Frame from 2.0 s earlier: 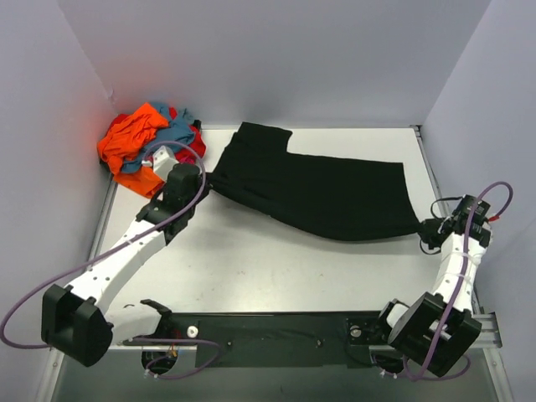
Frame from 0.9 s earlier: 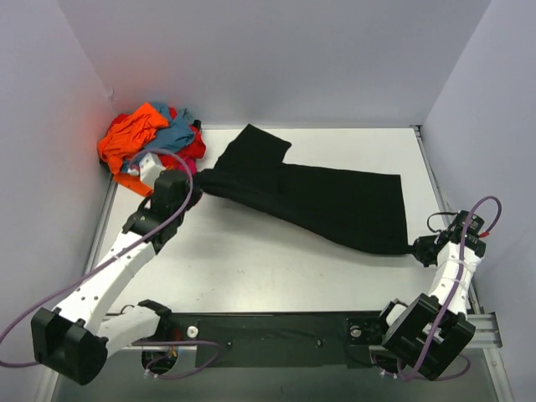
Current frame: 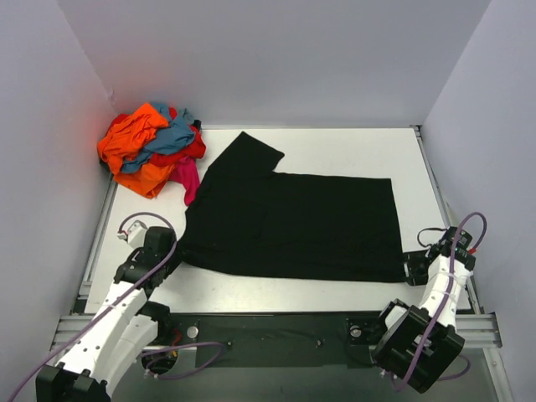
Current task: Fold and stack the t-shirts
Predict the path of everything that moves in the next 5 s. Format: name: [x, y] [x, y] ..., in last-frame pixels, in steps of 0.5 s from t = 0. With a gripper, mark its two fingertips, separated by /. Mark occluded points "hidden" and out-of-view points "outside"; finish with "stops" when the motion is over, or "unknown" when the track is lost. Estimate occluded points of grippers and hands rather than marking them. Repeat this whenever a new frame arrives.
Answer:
robot's left gripper: [171, 262]/[182, 250] [172, 211]/[188, 200] [213, 147]/[227, 141] [228, 136]/[238, 132] [231, 144]/[236, 140] [238, 142]/[238, 142] [239, 141]/[239, 141] [239, 140]/[239, 140] [239, 140]/[239, 140] [240, 139]/[240, 139] [241, 126]/[241, 126]
robot's right gripper: [402, 264]/[404, 277] [392, 211]/[403, 223] [358, 192]/[370, 200] [357, 186]/[370, 193] [364, 187]/[376, 195] [371, 186]/[381, 195] [384, 184]/[393, 192] [387, 182]/[395, 188] [388, 181]/[393, 185] stops

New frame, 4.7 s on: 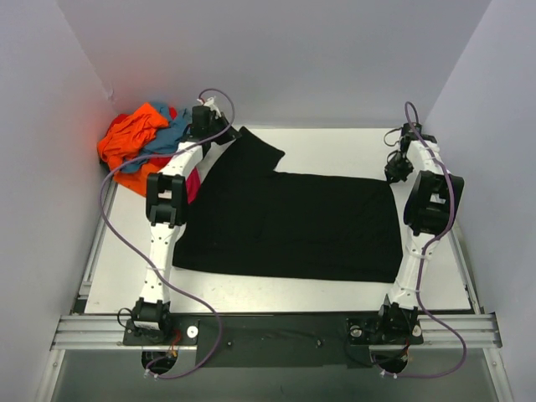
black t-shirt: [286, 219] [287, 219] [287, 220] [287, 222] [288, 232] [289, 238] stops
robot's left gripper: [240, 134]/[240, 134] [240, 129]/[240, 129] [231, 136]/[231, 136] [224, 137]/[224, 137] [208, 172]/[208, 172] [209, 191]/[209, 191] [202, 227]/[202, 227] [202, 243]/[203, 242] [192, 234]/[204, 229] [201, 240]/[212, 233] [208, 246]/[221, 238]
robot's right gripper: [388, 181]/[390, 183] [392, 182]/[394, 184] [399, 186]/[401, 187] [401, 191]/[402, 193] [402, 203]/[404, 205] [403, 223]/[405, 225] [399, 235]/[406, 245] [394, 218]/[402, 226] [393, 233]/[400, 243] [394, 240]/[395, 243] [396, 235]/[397, 237]

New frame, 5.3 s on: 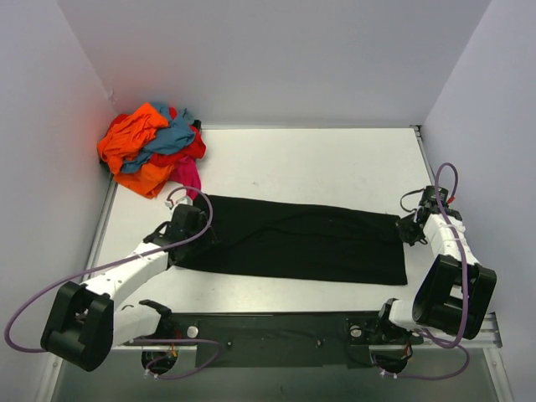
black t-shirt: [290, 240] [290, 240] [290, 240] [290, 240] [290, 240] [290, 240] [289, 236] [287, 222] [287, 222] [288, 228] [289, 235]
robot's left gripper: [204, 247]/[218, 240] [198, 251]/[213, 244] [204, 247]/[204, 247] [199, 235]/[199, 235] [196, 234]/[196, 234] [195, 233]/[195, 233] [190, 204]/[190, 204] [203, 146]/[203, 146] [205, 155]/[205, 155] [204, 158]/[204, 158] [199, 182]/[199, 182]
robot's right gripper: [396, 234]/[397, 236] [396, 232]/[397, 234] [390, 232]/[396, 243] [389, 237]/[394, 247] [399, 241]/[404, 251] [392, 245]/[394, 251] [397, 223]/[397, 225] [400, 187]/[400, 189] [399, 184]/[399, 186] [404, 190]/[405, 192] [402, 209]/[402, 212]

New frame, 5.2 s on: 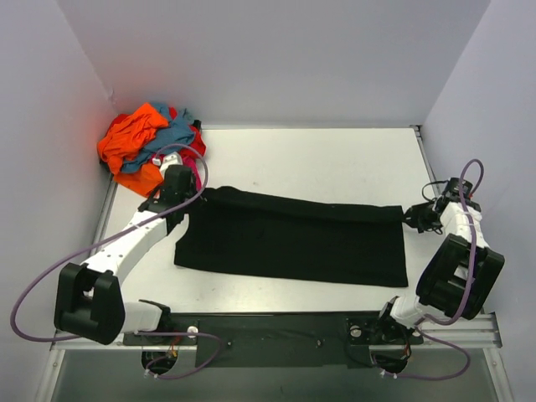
robot's left gripper: [198, 197]/[198, 197] [197, 215]/[197, 215] [193, 224]/[193, 224] [197, 237]/[197, 237] [186, 248]/[202, 239] [184, 240]/[199, 231] [194, 241]/[197, 239] [205, 241]/[205, 241] [218, 258]/[218, 258] [222, 263]/[222, 263] [221, 266]/[221, 266]
robot's right gripper: [403, 218]/[404, 221] [400, 235]/[401, 237] [401, 240]/[401, 242] [403, 235]/[407, 249] [336, 194]/[355, 205] [268, 211]/[285, 211] [273, 212]/[289, 212] [278, 210]/[293, 211] [270, 218]/[285, 219] [239, 218]/[257, 218] [232, 219]/[244, 217]

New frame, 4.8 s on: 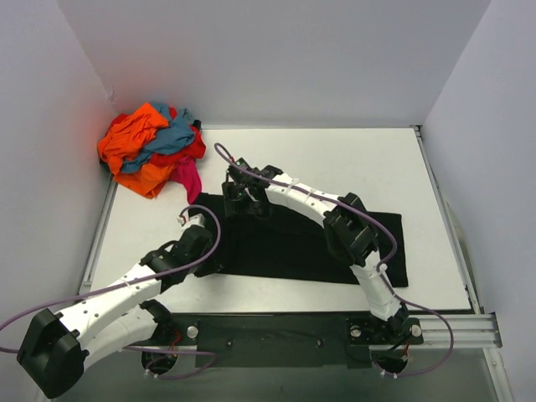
robot's left gripper: [221, 265]/[221, 265] [220, 266]/[220, 266] [220, 268]/[220, 268] [218, 272]/[218, 272] [207, 266]/[215, 262] [184, 243]/[192, 236] [192, 209]/[198, 203] [199, 195]/[203, 192] [192, 192]/[192, 192] [188, 189]/[188, 189] [218, 218]/[218, 218]
robot's right gripper: [228, 218]/[245, 216] [240, 223]/[243, 222] [263, 237]/[265, 236] [275, 252]/[280, 251] [268, 249]/[278, 249] [268, 255]/[271, 255] [271, 258]/[276, 259] [275, 256]/[284, 257] [304, 251]/[312, 253] [329, 253]/[332, 253] [342, 264]/[344, 265]

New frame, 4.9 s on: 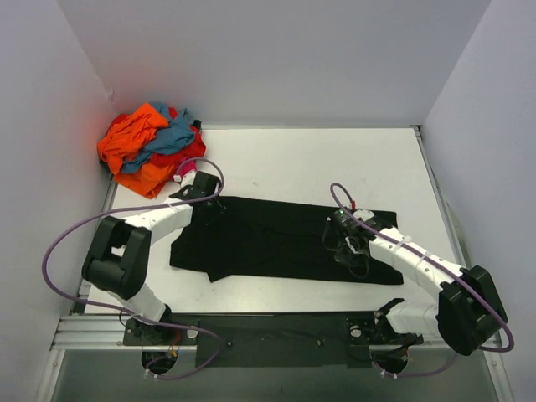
black t-shirt: [283, 240] [284, 235] [291, 237] [284, 236] [286, 238] [286, 238] [286, 238] [287, 237] [296, 229] [297, 224] [296, 220]
robot's left gripper: [218, 215]/[218, 215] [226, 205]/[226, 205] [273, 160]/[273, 160] [291, 162]/[291, 162] [296, 163]/[297, 162] [235, 198]/[245, 195] [225, 215]/[235, 209] [231, 205]/[240, 199] [238, 199]/[247, 193] [256, 188]/[261, 185] [259, 178]/[259, 178]
robot's right gripper: [342, 263]/[345, 264] [336, 272]/[338, 272] [271, 272]/[273, 272] [310, 209]/[318, 212] [316, 193]/[327, 198] [309, 190]/[319, 195] [308, 190]/[314, 193] [315, 189]/[317, 190] [329, 186]/[330, 187] [328, 186]/[330, 187] [326, 180]/[328, 181]

